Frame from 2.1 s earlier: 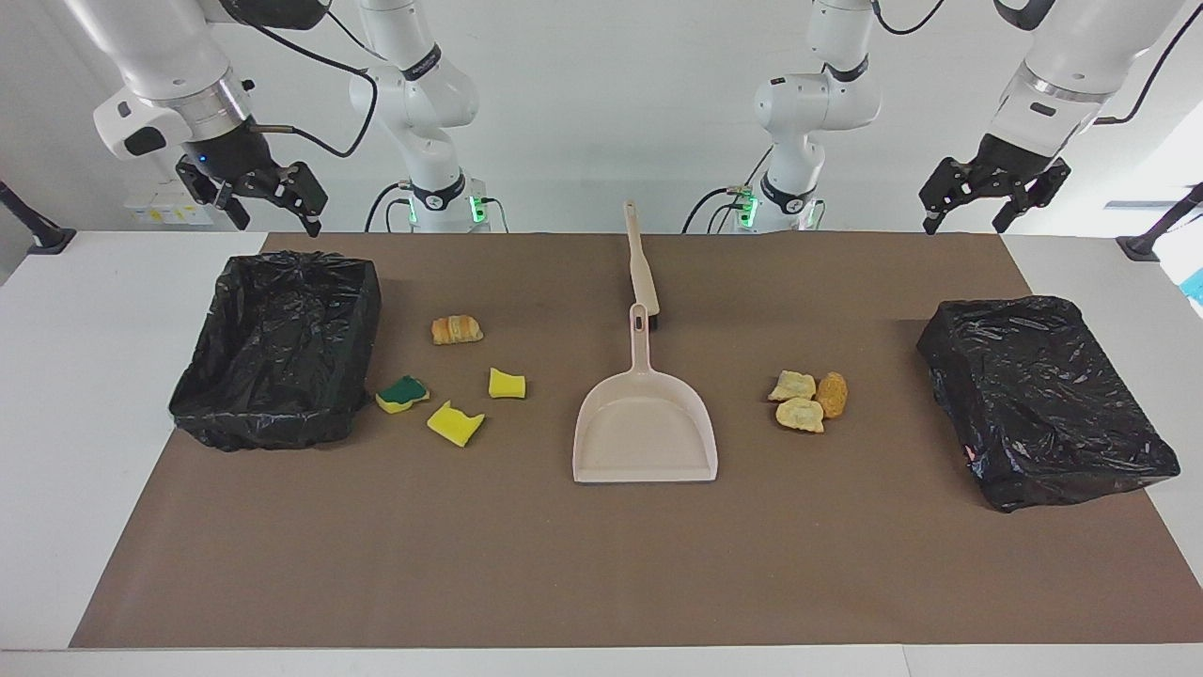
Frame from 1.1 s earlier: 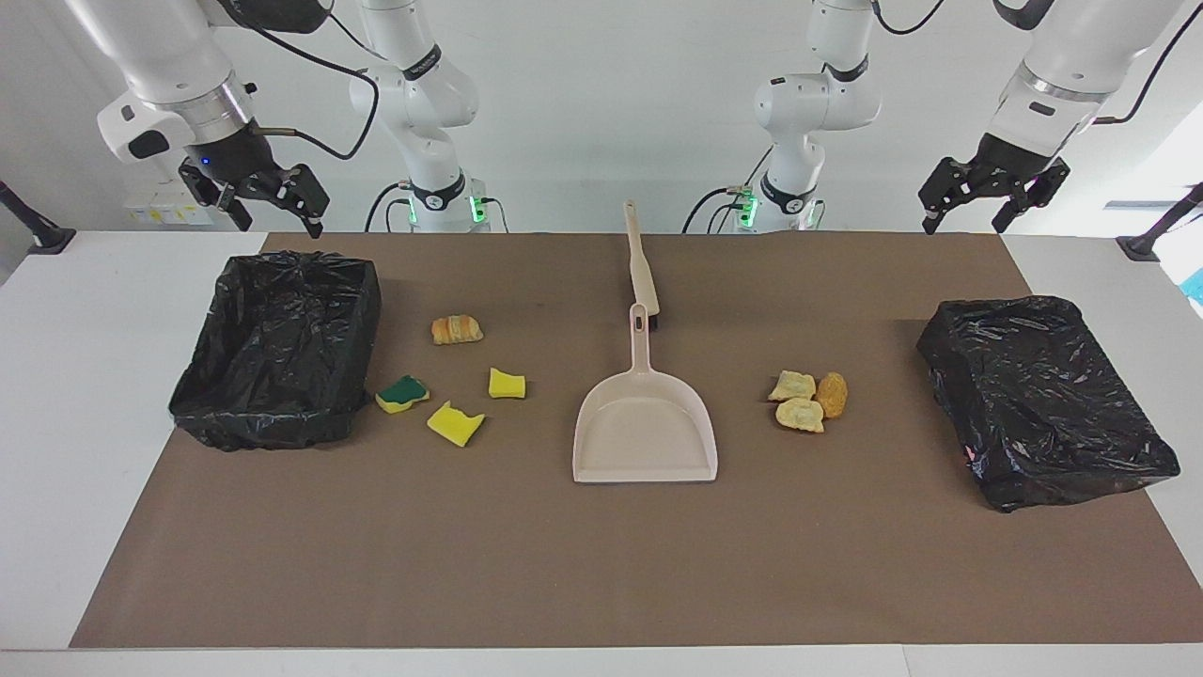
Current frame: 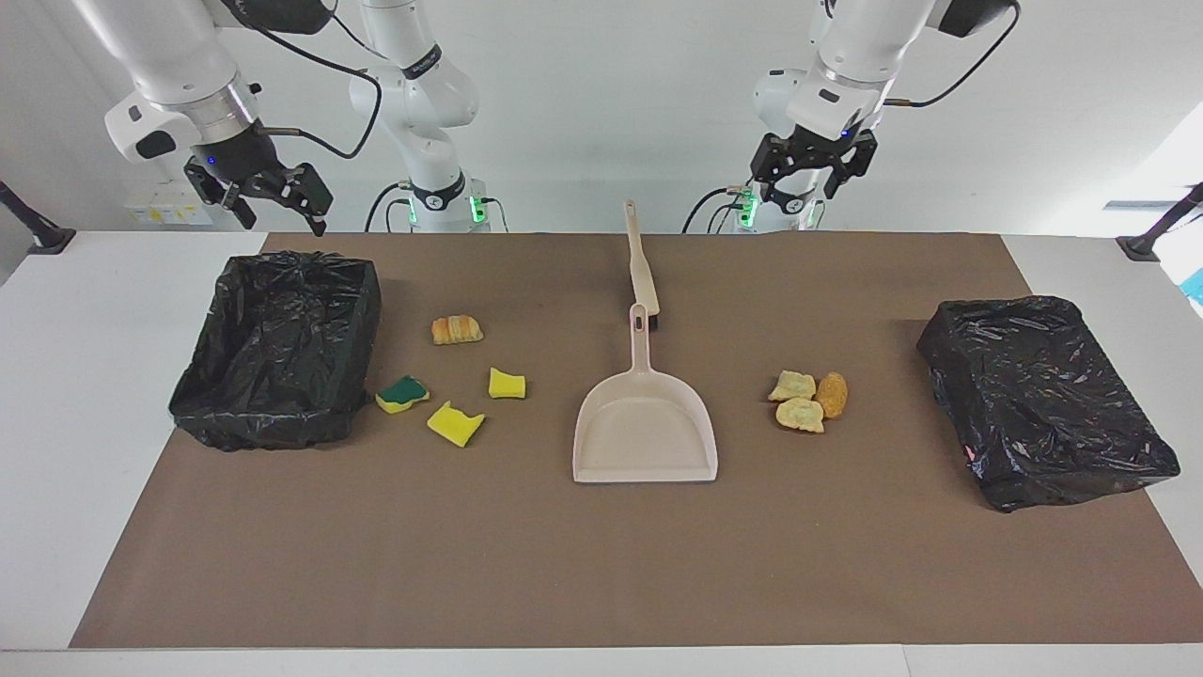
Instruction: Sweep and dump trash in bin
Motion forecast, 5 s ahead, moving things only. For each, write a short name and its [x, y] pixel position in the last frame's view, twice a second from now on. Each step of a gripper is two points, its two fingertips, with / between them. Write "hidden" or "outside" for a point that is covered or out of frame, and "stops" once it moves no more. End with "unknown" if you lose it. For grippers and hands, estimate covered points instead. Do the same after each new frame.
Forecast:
beige hand brush: [643, 275] [643, 275] [643, 275] [643, 275] [643, 275] [642, 275] [643, 275] [673, 281] [762, 275] [889, 338] [884, 380]
robot's left gripper: [770, 198]/[829, 195] [673, 176]/[724, 174] [647, 207]/[693, 204] [626, 244]/[669, 238] [618, 239]/[660, 234] [620, 242]/[654, 240] [631, 243]/[642, 243] [657, 241]/[670, 240] [737, 228]/[750, 227] [862, 293]/[875, 292] [867, 345]/[881, 345]
robot's right gripper: [254, 224]/[318, 231] [255, 224]/[320, 231] [256, 224]/[320, 231] [255, 223]/[320, 231] [283, 240]/[348, 244] [320, 281]/[384, 282] [330, 281]/[394, 281] [390, 305]/[453, 306] [510, 333]/[567, 337] [602, 321]/[654, 327] [619, 335]/[666, 340]

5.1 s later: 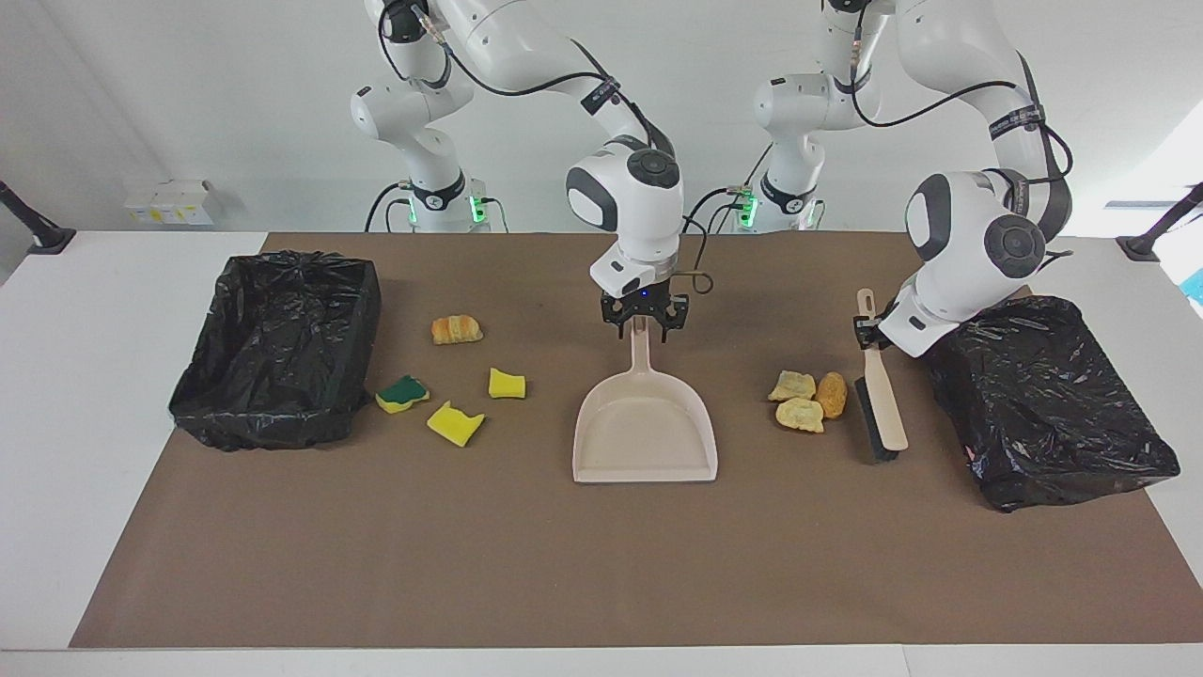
beige dustpan: [645, 419] [633, 419] [613, 418] [604, 407] [604, 392] [617, 393] [643, 398] [660, 391] [659, 387] [643, 374] [634, 369]
beige hand brush: [880, 389] [858, 384] [841, 378] [847, 376] [839, 375] [820, 371] [781, 367] [716, 347] [734, 339] [783, 354] [740, 358]
pale croissant piece: [793, 385] [784, 385] [767, 385] [767, 385] [767, 385] [755, 385] [722, 385] [646, 390] [653, 396] [637, 383] [628, 378]
golden brown bread piece: [831, 393] [821, 390] [803, 386] [803, 385] [803, 385] [789, 384] [754, 378] [683, 360] [671, 355] [656, 345] [647, 339]
pale yellow bread piece: [801, 416] [797, 416] [790, 417] [789, 418] [789, 418] [780, 419] [755, 423] [722, 413] [722, 397] [720, 395] [702, 387]
robot's left gripper: [865, 346]/[879, 346] [832, 339]/[846, 340] [820, 334]/[833, 333] [826, 335]/[838, 332] [825, 334]/[838, 333] [811, 328]/[824, 328] [771, 327]/[784, 328] [704, 308]/[716, 311] [727, 278]/[740, 282] [777, 311]/[790, 313] [742, 320]/[754, 323]
robot's right gripper: [623, 337]/[662, 340] [631, 335]/[648, 337] [581, 328]/[599, 326] [532, 338]/[546, 328] [517, 362]/[524, 347] [532, 375]/[537, 361] [556, 390]/[559, 376] [573, 384]/[575, 370] [574, 385]/[575, 371] [555, 369]/[557, 354] [548, 362]/[550, 348]

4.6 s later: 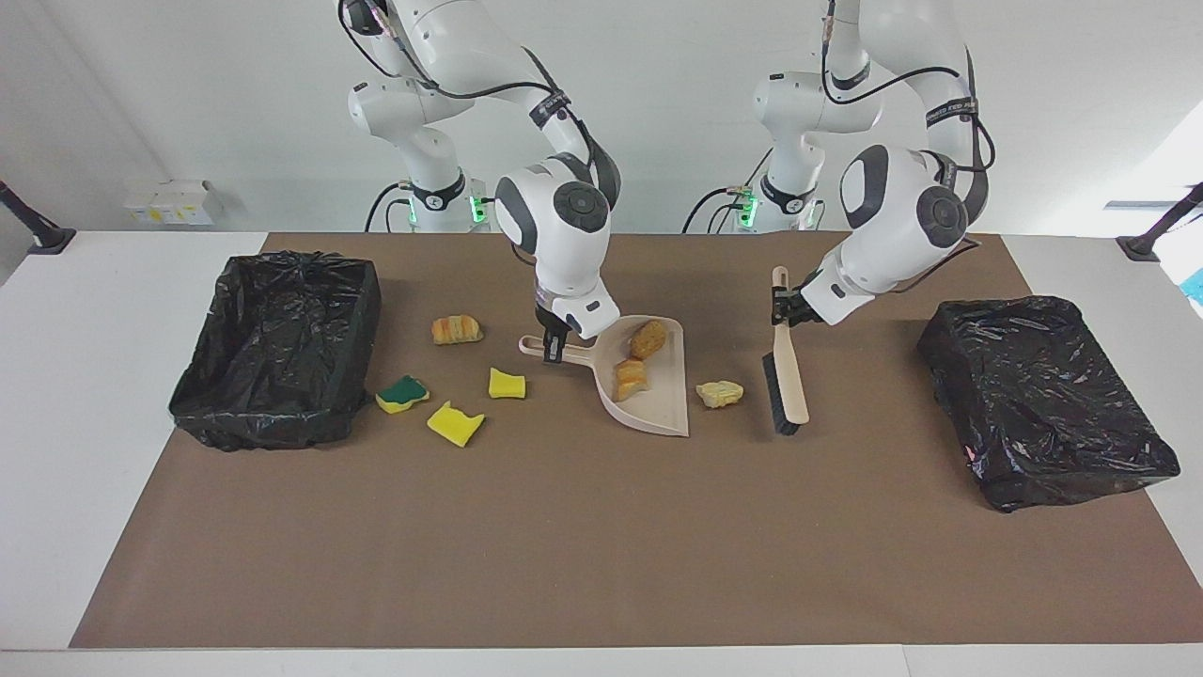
beige dustpan: [635, 369] [634, 369] [643, 380] [614, 383] [509, 371] [366, 349] [254, 322] [217, 316] [199, 301] [259, 319] [363, 371]
beige hand brush: [786, 365] [726, 356] [711, 326] [754, 332] [766, 336] [764, 335] [717, 315] [669, 304] [655, 301] stops
pale croissant piece: [630, 378] [628, 378] [637, 388] [608, 391] [506, 379] [368, 359] [261, 331] [255, 337] [319, 333] hidden [336, 331]
golden brown bread piece: [649, 340] [647, 339] [655, 348] [628, 350] [527, 333] [387, 309] [281, 285] [269, 292] [325, 297] hidden [340, 297]
pale yellow bread piece: [718, 393] [698, 386] [678, 373] [648, 372] [549, 357] [410, 332] [304, 308] [299, 326] [307, 352] hidden [312, 357]
robot's left gripper: [776, 320]/[789, 322] [724, 315]/[737, 317] [698, 278]/[711, 282] [755, 283]/[769, 287] [763, 287]/[778, 290] [762, 287]/[776, 290] [704, 267]/[718, 268] [655, 265]/[668, 265] [644, 263]/[656, 263] stops
robot's right gripper: [550, 365]/[552, 350] [548, 363]/[550, 348] [559, 372]/[562, 358] [531, 374]/[535, 359] [411, 356]/[417, 340] [256, 348]/[262, 331] [127, 308]/[134, 291] [91, 288]/[100, 271] [85, 253]/[97, 236] [134, 259]/[150, 244] [285, 309]/[303, 297]

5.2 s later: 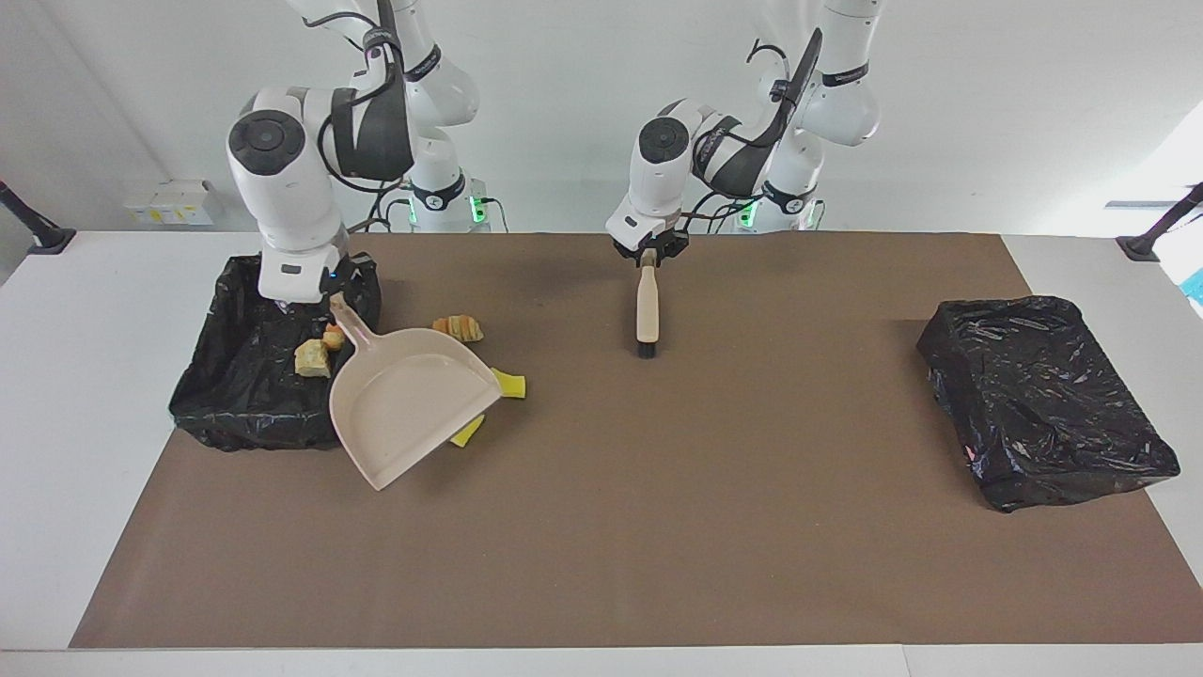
beige dustpan: [406, 395] [473, 441] [549, 453] [605, 469] [650, 485] stops
robot's left gripper: [637, 265]/[655, 264] [666, 289]/[713, 283] [756, 317]/[804, 313] [847, 325]/[898, 329] [892, 282]/[951, 289] [908, 206]/[973, 216] [918, 209]/[984, 213] [921, 217]/[988, 220] [906, 235]/[973, 238] [785, 337]/[847, 343] [670, 379]/[727, 387]
robot's right gripper: [339, 323]/[357, 313] [437, 352]/[456, 347] [540, 360]/[559, 359] [624, 390]/[642, 391] [636, 394]/[677, 395] [594, 375]/[649, 381] [525, 337]/[580, 340] [536, 312]/[587, 313] [610, 268]/[656, 275] [640, 259]/[673, 266] [649, 264]/[665, 267]

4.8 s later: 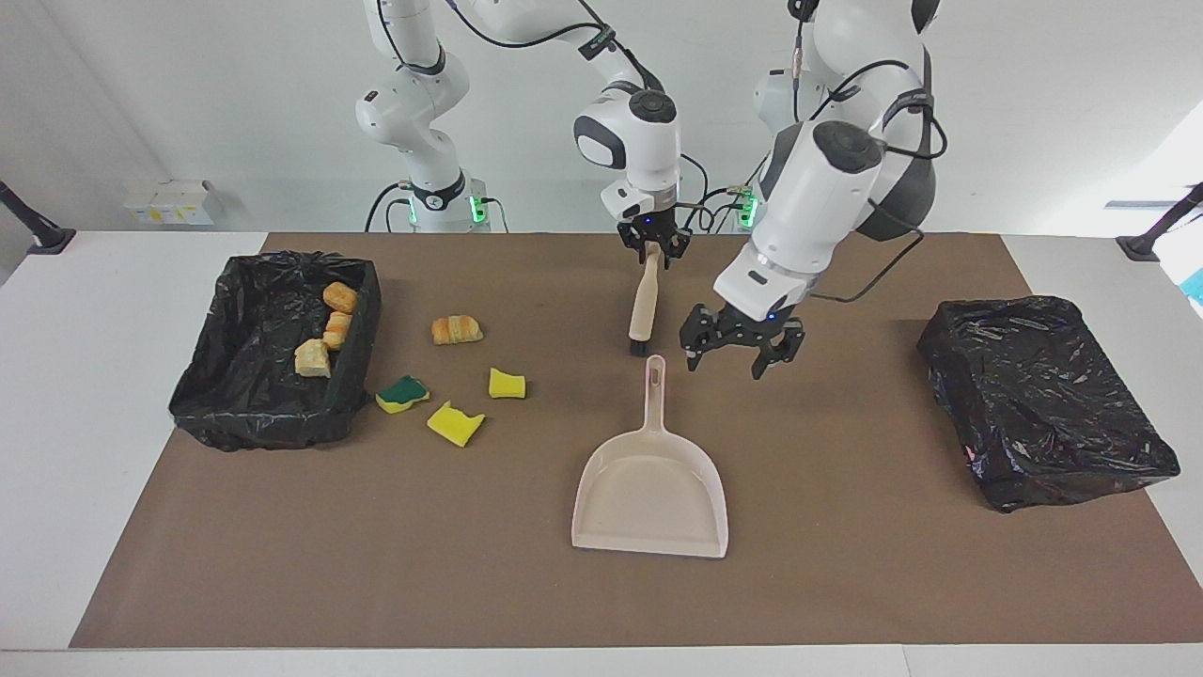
beige dustpan: [650, 485] [650, 485] [650, 485] [650, 485] [650, 485] [643, 478] [645, 443] [661, 393] [699, 383] [698, 374] [699, 367]
beige hand brush: [645, 299] [634, 295] [570, 298] [527, 299] [521, 300] stops
robot's left gripper: [698, 365]/[757, 373] [638, 379]/[693, 389] [635, 380]/[687, 389] [630, 392]/[681, 400] [636, 392]/[680, 400] [656, 387]/[674, 392] [701, 364]/[716, 375] [744, 340]/[752, 356] [797, 351]/[802, 369] [782, 348]/[785, 365] [787, 340]/[791, 356]
robot's right gripper: [645, 262]/[668, 267] [642, 261]/[654, 264] [576, 258]/[587, 263] [542, 260]/[553, 266] stops

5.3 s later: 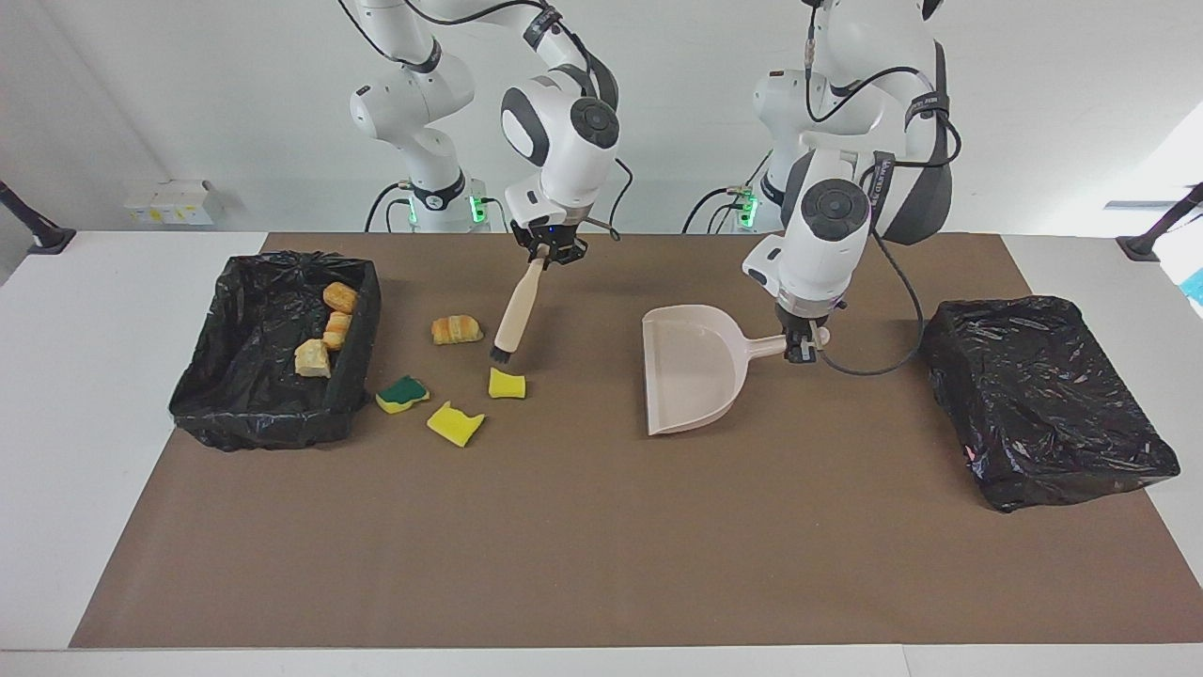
beige dustpan: [701, 365] [701, 363] [701, 363] [702, 363] [704, 364] [705, 365] [706, 365] [687, 373] [668, 379] stops
beige hand brush: [517, 307] [517, 312] [521, 327] [488, 350] [438, 369] [434, 380] [490, 369] [449, 360] [411, 349] [422, 321] [425, 301]
green and yellow sponge piece: [402, 395] [402, 395] [402, 395] [402, 395] [399, 395] [412, 394] [465, 388] [485, 381] stops
notched yellow sponge piece: [455, 425] [455, 425] [455, 425] [455, 425] [455, 425] [470, 425] [519, 429] [538, 431] stops
small yellow sponge piece: [506, 384] [506, 384] [506, 384] [506, 384] [506, 384] [506, 384] [525, 384] stops
robot's left gripper: [788, 340]/[792, 356] [787, 339]/[790, 356] [787, 338]/[790, 355] [788, 339]/[791, 355] [790, 339]/[793, 355] [790, 339]/[793, 355] [791, 339]/[795, 355] [770, 348]/[775, 364] [744, 342]/[750, 357] stops
robot's right gripper: [533, 261]/[545, 267] [528, 266]/[540, 271] [530, 283]/[542, 288] [497, 305]/[510, 310] [425, 320]/[438, 326] [442, 334]/[454, 339] [507, 327]/[521, 330] [464, 299]/[478, 304] [406, 307]/[419, 312] [448, 276]/[460, 281] [460, 244]/[470, 251]

